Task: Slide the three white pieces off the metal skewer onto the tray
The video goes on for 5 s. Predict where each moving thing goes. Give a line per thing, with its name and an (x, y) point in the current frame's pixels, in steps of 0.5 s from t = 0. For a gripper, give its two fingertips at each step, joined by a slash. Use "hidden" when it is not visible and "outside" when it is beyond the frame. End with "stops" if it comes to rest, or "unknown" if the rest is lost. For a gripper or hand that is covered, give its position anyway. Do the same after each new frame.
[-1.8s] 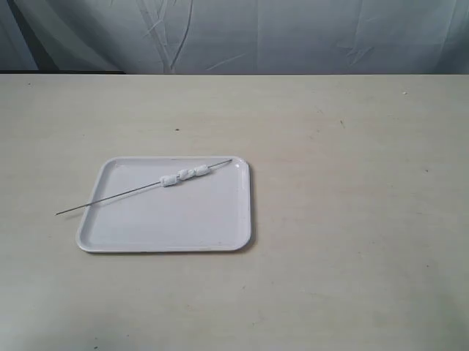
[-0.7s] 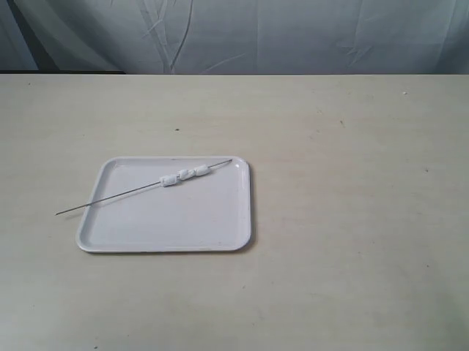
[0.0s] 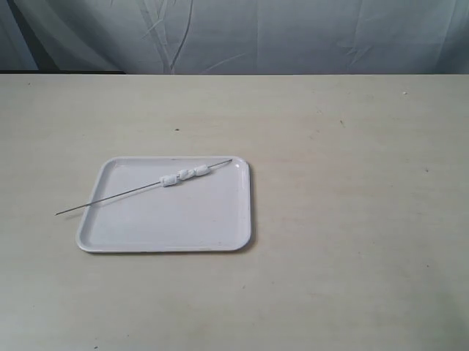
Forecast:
thin metal skewer: (144, 187) (144, 187) (144, 187) (144, 187) (144, 187) (144, 194) (139, 187) (127, 176) (115, 196) (112, 206) (117, 209)
small white piece: (202, 170) (202, 170) (202, 170) (202, 170) (202, 170) (197, 165) (189, 144) (185, 113) (176, 132) (170, 141) (170, 149)
small white piece: (186, 175) (186, 175) (186, 175) (186, 175) (186, 175) (184, 172) (178, 154) (173, 127) (163, 146) (158, 154) (159, 161)
small white piece: (169, 181) (169, 181) (169, 181) (169, 181) (169, 181) (170, 181) (164, 166) (155, 147) (121, 191) (106, 214) (115, 215)
robot's left gripper: outside outside (73, 201)/(85, 219) (108, 173)/(123, 197) (112, 191)/(121, 208) (118, 212)/(119, 213) (114, 220)/(115, 220) (110, 204)/(111, 205) (88, 252)/(89, 253) (93, 226)/(94, 227) (112, 258)/(113, 258)

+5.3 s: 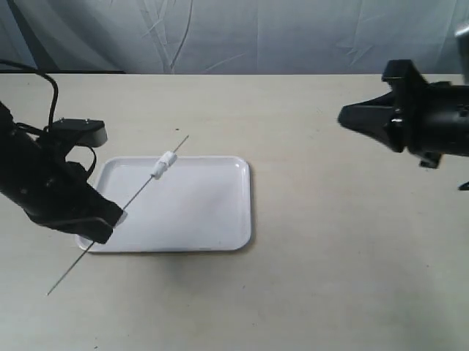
thin metal skewer: (118, 215) (116, 238) (128, 248) (121, 255) (123, 258) (126, 260) (126, 260) (124, 267) (116, 275) (107, 282) (110, 279)
small white piece: (169, 159) (169, 189) (172, 187) (158, 186) (157, 191) (157, 195) (157, 195) (157, 195) (155, 198) (154, 201) (123, 194)
small white piece: (159, 170) (160, 198) (164, 198) (151, 199) (151, 203) (150, 208) (150, 208) (150, 208) (144, 210) (136, 212) (138, 208)
small white piece: (119, 217) (118, 238) (130, 243) (124, 251) (124, 258) (125, 265) (125, 265) (119, 278) (110, 289) (101, 299) (104, 294)
robot's left gripper: (106, 239)/(108, 239) (102, 259)/(104, 259) (120, 267)/(121, 267) (115, 279)/(116, 279) (114, 299)/(115, 299) (118, 298)/(119, 298) (118, 298)/(119, 298) (113, 309)/(115, 309) (107, 337)/(109, 337) (93, 339)/(94, 339) (91, 329)/(93, 329)
robot's right gripper: (342, 117)/(342, 117) (227, 160)/(227, 160) (188, 162)/(188, 162) (157, 171)/(173, 190) (146, 181)/(157, 195) (145, 185)/(155, 196) (145, 187)/(153, 197) (145, 187)/(153, 197) (150, 180)/(160, 189) (156, 167)/(173, 181) (133, 184)/(152, 200)

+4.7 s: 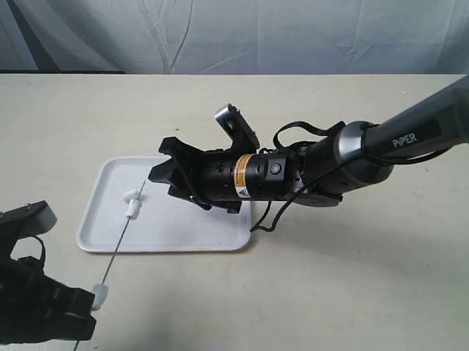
thin metal skewer: (104, 280) (114, 278) (121, 277) (129, 284) (131, 297) (124, 271) (117, 244) (117, 228) (118, 226) (107, 247) (90, 277)
small white piece: (130, 195) (118, 192) (110, 191) (110, 191) (110, 191) hidden hidden hidden hidden hidden (110, 191)
small white piece: (133, 209) (141, 207) (147, 206) (149, 205) hidden hidden hidden hidden hidden hidden hidden
small white piece: (98, 297) (108, 293) (116, 292) (121, 304) (124, 315) (123, 276) (122, 238) (124, 218) hidden hidden hidden
robot's left gripper: (91, 332)/(93, 332) (91, 333)/(93, 333) (114, 328)/(116, 327) (116, 335)/(118, 335) outside (77, 298)/(78, 298) (101, 261)/(103, 261) (116, 245)/(118, 245) (116, 249)/(118, 249) (105, 254)/(106, 254) (75, 328)/(77, 328)
robot's right gripper: (150, 174)/(169, 189) (131, 198)/(151, 212) (137, 200)/(153, 212) (147, 193)/(158, 201) (177, 177)/(188, 184) (161, 178)/(183, 193) (130, 199)/(152, 218) (117, 212)/(136, 229) (120, 217)/(130, 225) (121, 212)/(131, 220) (136, 212)/(146, 219)

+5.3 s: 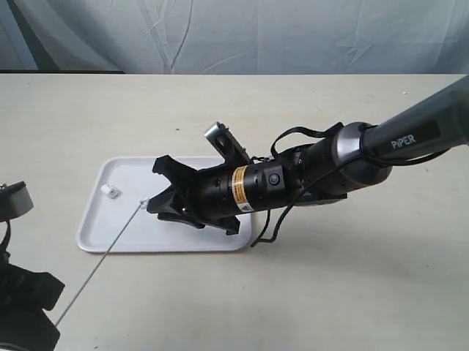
thin metal skewer: (78, 294) (68, 290) (100, 235) (125, 219) (135, 218) stops
small white piece: (110, 191) (110, 191) (110, 191) hidden hidden hidden (107, 203) stops
small white piece: hidden hidden (237, 184) (226, 195) (224, 203) stops
robot's left gripper: (54, 350)/(56, 350) (44, 345)/(46, 345) (96, 257)/(97, 256) (122, 241)/(123, 241) (118, 237)/(130, 235) (108, 203)/(124, 202) (38, 115)/(38, 115) outside outside outside outside
robot's right gripper: (148, 206)/(158, 213) (142, 202)/(152, 209) (155, 176)/(166, 180) (153, 174)/(165, 174) (152, 180)/(163, 179) (148, 180)/(160, 179) (153, 114)/(167, 113) (215, 82)/(230, 79) (337, 96)/(337, 96) outside outside

